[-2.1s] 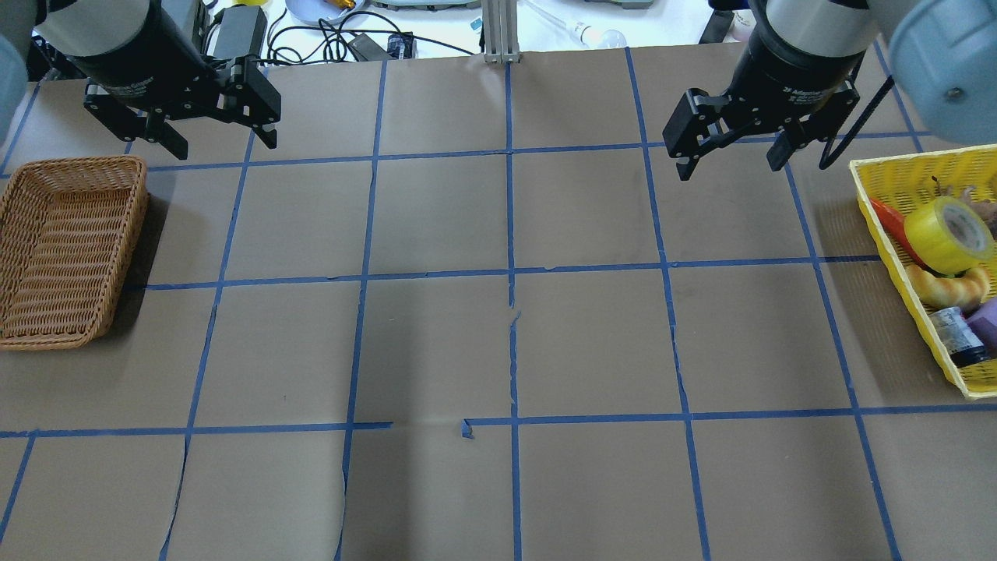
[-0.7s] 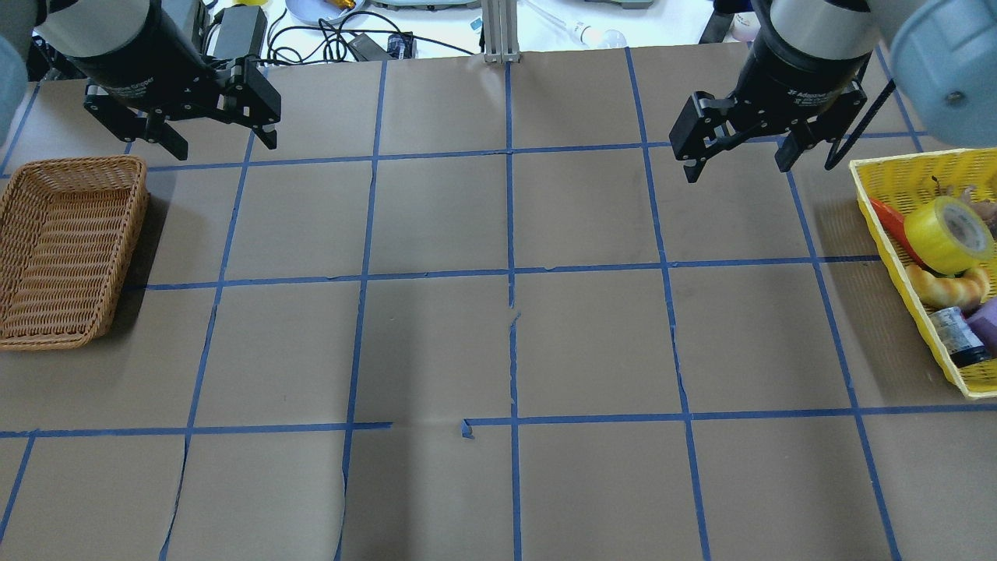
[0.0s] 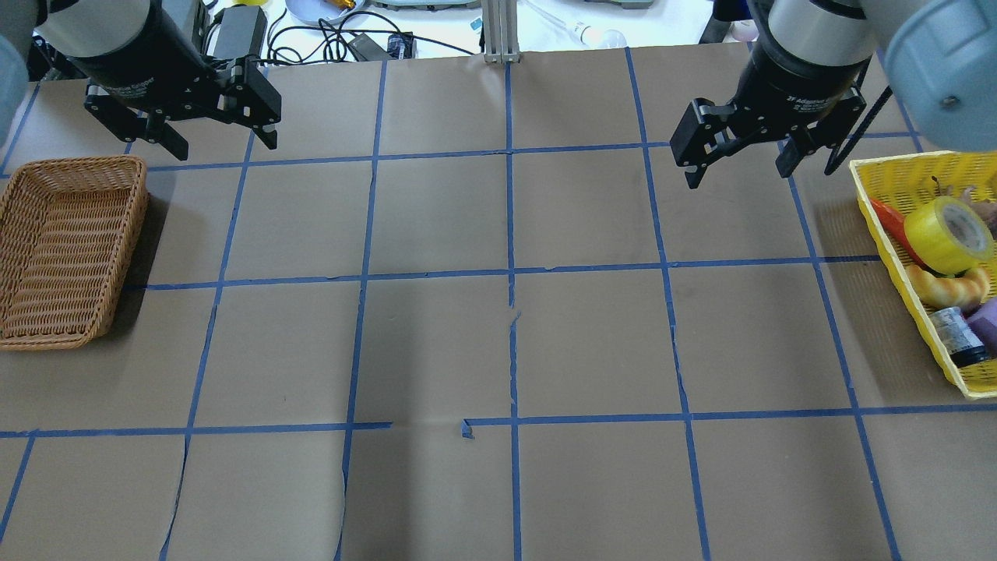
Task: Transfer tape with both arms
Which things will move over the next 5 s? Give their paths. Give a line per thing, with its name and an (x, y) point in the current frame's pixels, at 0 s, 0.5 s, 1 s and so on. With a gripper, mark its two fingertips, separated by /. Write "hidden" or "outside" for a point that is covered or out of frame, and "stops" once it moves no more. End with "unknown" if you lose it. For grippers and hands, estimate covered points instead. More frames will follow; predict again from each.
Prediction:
robot's right gripper: (693, 181)/(778, 171) (692, 183)/(776, 173) (692, 182)/(775, 173) (692, 183)/(775, 173) (693, 182)/(776, 173) (694, 183)/(777, 174) (768, 151)/(853, 151) (903, 136)/(977, 147) (944, 166)/outside (919, 194)/(974, 204) (908, 210)/(957, 222)

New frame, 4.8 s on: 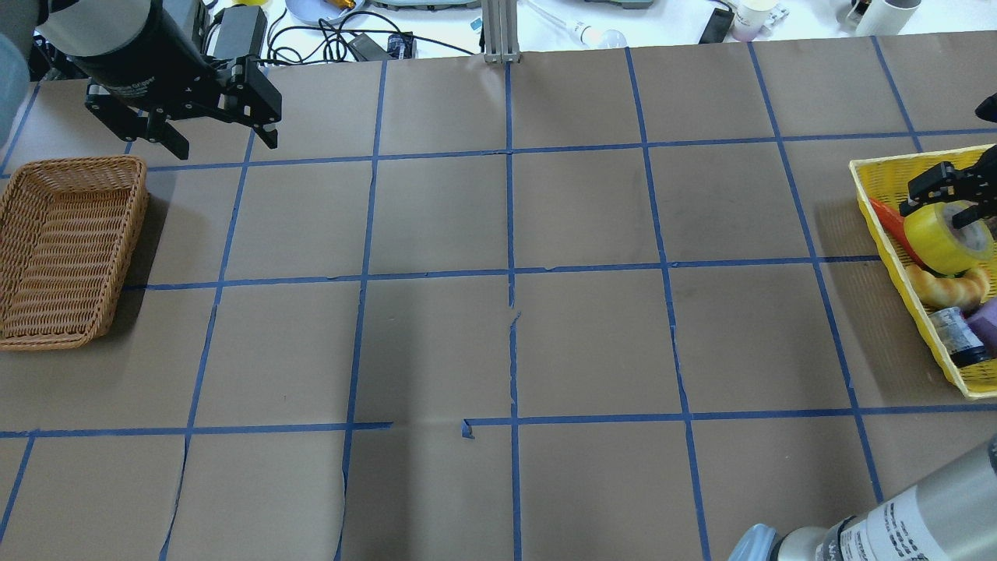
yellow tape roll: (949, 235) (967, 231) (974, 226) (820, 198) (668, 207) (549, 265) (516, 304) (508, 318) stops
robot's left gripper: (190, 153)/(272, 141) (190, 152)/(271, 141) (190, 153)/(272, 141) (190, 153)/(272, 142) (190, 153)/(272, 141) (190, 153)/(272, 142) (189, 153)/(271, 142) (189, 153)/(271, 142) (198, 161)/(279, 150) (299, 204)/(373, 195) (396, 289)/(459, 287)
robot's right gripper: (908, 207)/(962, 219) (917, 218)/(941, 223) (951, 198)/(965, 200) (831, 152)/(847, 154) (615, 187)/(628, 192) (518, 238)/(529, 244) (488, 289)/(500, 296) (477, 262)/(520, 288) (567, 192)/(627, 211) (680, 162)/(753, 171) (709, 167)/(791, 174)

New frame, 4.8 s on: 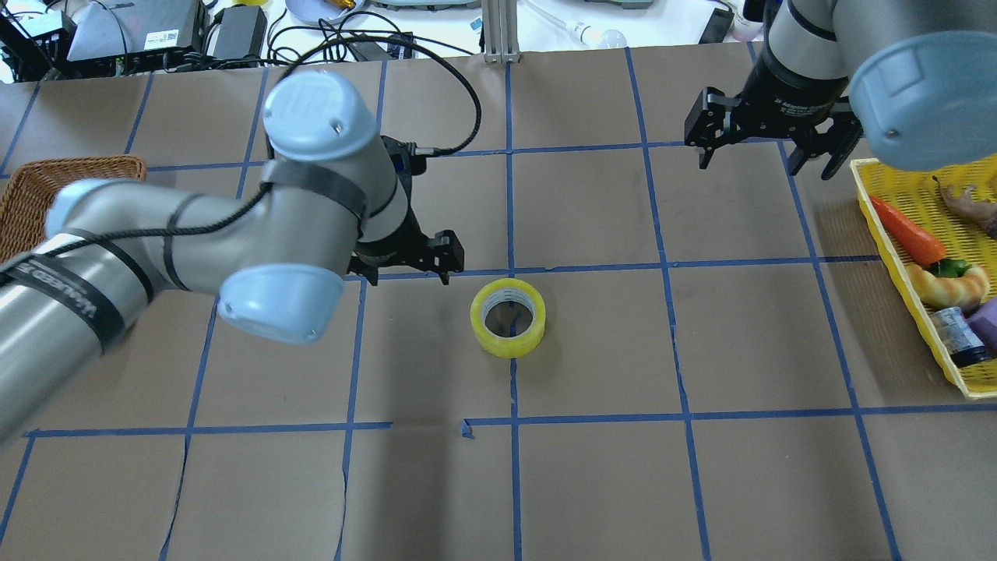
yellow tape roll: (508, 318) (508, 318) (508, 318) (508, 318) (409, 255) (305, 189) (161, 163) (67, 194) (54, 217) (64, 227) (73, 237)
robot's left gripper: (373, 274)/(438, 272) (415, 302)/(474, 301) (437, 303)/(493, 300) (465, 316)/(502, 314) (447, 277)/(460, 277) (318, 175)/(332, 176) (116, 147)/(130, 149) (14, 180)/(26, 184) (27, 213)/(38, 216) (26, 217)/(52, 222) (42, 166)/(95, 169)
robot's right gripper: (706, 161)/(786, 167) (711, 172)/(796, 179) (713, 176)/(799, 181) (711, 177)/(796, 180) (711, 179)/(796, 181) (712, 179)/(798, 181) (714, 181)/(799, 182) (716, 187)/(801, 189) (720, 202)/(807, 204) stops

